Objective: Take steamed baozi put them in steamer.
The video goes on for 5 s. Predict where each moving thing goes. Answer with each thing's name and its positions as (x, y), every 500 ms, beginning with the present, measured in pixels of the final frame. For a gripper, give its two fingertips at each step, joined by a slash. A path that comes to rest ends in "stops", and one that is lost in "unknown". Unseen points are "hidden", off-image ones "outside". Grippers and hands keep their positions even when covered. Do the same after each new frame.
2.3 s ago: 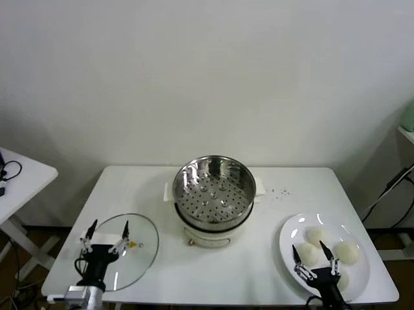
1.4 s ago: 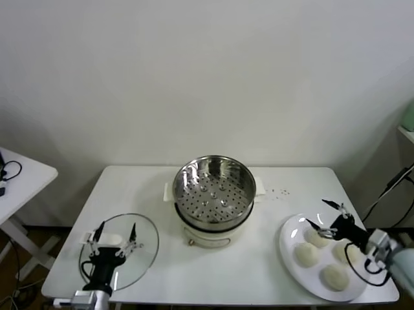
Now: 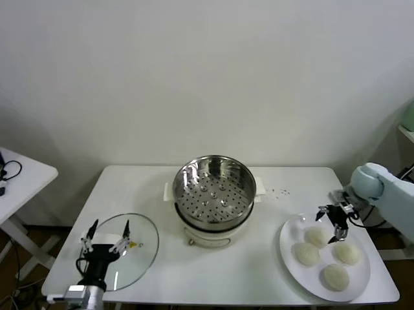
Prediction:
white baozi: (318, 236) (317, 236) (316, 236) (307, 223) (286, 191) (265, 158) (241, 157) (223, 173) (218, 177) stops
robot's left gripper: (96, 222)/(126, 222) (96, 222)/(126, 221) (97, 222)/(126, 222) (95, 222)/(125, 222) (93, 222)/(123, 222) (93, 223)/(123, 222) (91, 223)/(121, 222) (91, 226)/(121, 225) stops
robot's right gripper: (313, 222)/(325, 245) (311, 226)/(324, 248) (310, 228)/(321, 247) (308, 221)/(319, 240) (298, 181)/(311, 197) (259, 143)/(275, 156) (220, 159)/(238, 167) (214, 174)/(232, 178) (209, 178)/(227, 180) (205, 178)/(227, 179) (215, 172)/(239, 175)

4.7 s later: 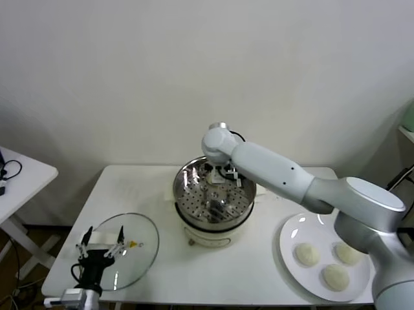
white baozi: (307, 254) (307, 254) (307, 254) (307, 254) (307, 254) (307, 254) (307, 253) (306, 251) (301, 234) (282, 198) (249, 176)
robot's left gripper: (90, 229)/(120, 227) (92, 228)/(121, 226) (95, 226)/(124, 225) (96, 228)/(126, 227) (95, 229)/(124, 228) (95, 231)/(124, 229) (94, 231)/(123, 229) (94, 231)/(123, 229) (95, 229)/(124, 228) (98, 227)/(127, 225) (101, 224)/(130, 223)
robot's right gripper: (206, 176)/(229, 177) (227, 166)/(251, 174) (270, 171)/(284, 194) (302, 216)/(311, 241) (305, 239)/(314, 265) (302, 242)/(312, 267) (300, 244)/(310, 268) (301, 244)/(310, 264) (296, 229)/(303, 247) (279, 185)/(283, 202) (243, 165)/(247, 182)

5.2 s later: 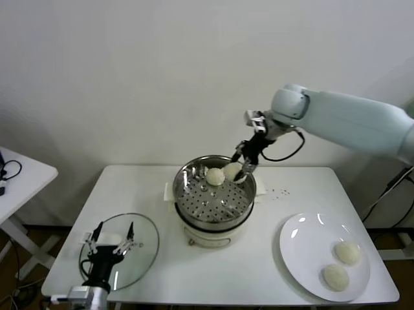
white baozi: (234, 172) (204, 185) (197, 192) (196, 195) stops
robot's left gripper: (101, 224)/(130, 224) (99, 225)/(129, 225) (99, 227)/(128, 226) (100, 226)/(129, 226) (100, 225)/(129, 225) (100, 225)/(129, 225) (104, 228)/(134, 228) (102, 230)/(132, 230) stops
robot's right gripper: (227, 167)/(231, 183) (199, 181)/(202, 197) (193, 187)/(196, 203) (192, 187)/(197, 206) (207, 177)/(214, 198) (261, 179)/(275, 202) (316, 218)/(331, 245) (335, 254)/(351, 284) (331, 261)/(348, 290) (325, 264)/(341, 292) (324, 267)/(338, 290)

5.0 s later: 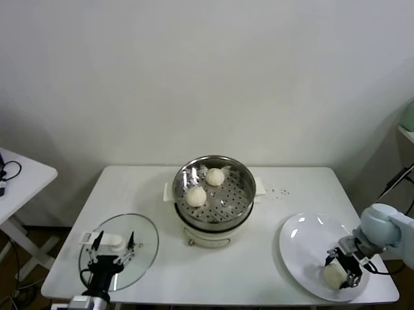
white baozi: (334, 275) (328, 250) (306, 197) (267, 170) (231, 184) (222, 196) (220, 207) (218, 211) stops
robot's right gripper: (324, 267)/(338, 290) (319, 249)/(333, 270) (298, 185)/(316, 199) (248, 163)/(269, 169) (214, 185)/(235, 187) (211, 205)/(232, 205) (208, 213)/(229, 212) (206, 215)/(230, 213) (207, 212)/(232, 210) (211, 194)/(238, 196) (249, 176)/(267, 198)

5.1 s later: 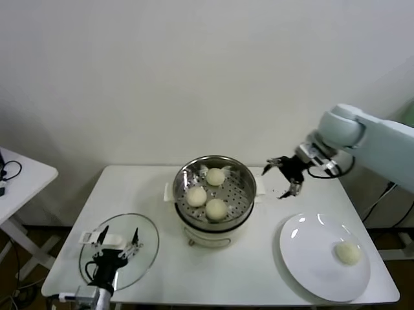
white baozi: (347, 253) (347, 253) (347, 253) (347, 253) (347, 253) (345, 251) (343, 245) (325, 216) (295, 185) (263, 174) (240, 180)
robot's left gripper: (106, 228)/(134, 229) (108, 228)/(136, 229) (108, 227)/(137, 228) (107, 228)/(136, 229) (107, 228)/(136, 229) (109, 229)/(137, 229) (109, 228)/(137, 229) (112, 227)/(140, 228) (114, 224)/(143, 226) (113, 221)/(142, 222) (110, 219)/(139, 221)
robot's right gripper: (261, 177)/(278, 201) (315, 203)/(328, 229) (339, 229)/(352, 256) (343, 238)/(355, 264) (341, 241)/(354, 267) (340, 242)/(351, 265) (337, 239)/(345, 259) (321, 214)/(327, 233) (296, 176)/(301, 194) (260, 165)/(265, 183) (236, 175)/(241, 191)

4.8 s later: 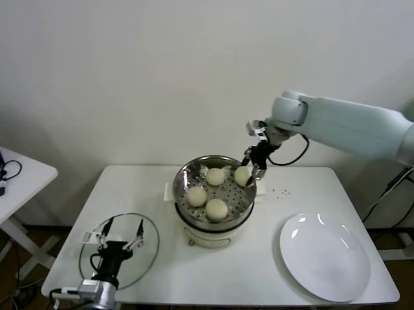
white baozi: (243, 176) (234, 186) (235, 188) stops
robot's right gripper: (243, 170)/(248, 187) (232, 181)/(237, 197) (232, 184)/(238, 200) (232, 183)/(238, 202) (232, 179)/(239, 199) (238, 164)/(243, 186) (250, 151)/(246, 175) (263, 138)/(247, 159) (298, 159)/(274, 170) (311, 199)/(286, 202) (314, 216)/(289, 218)

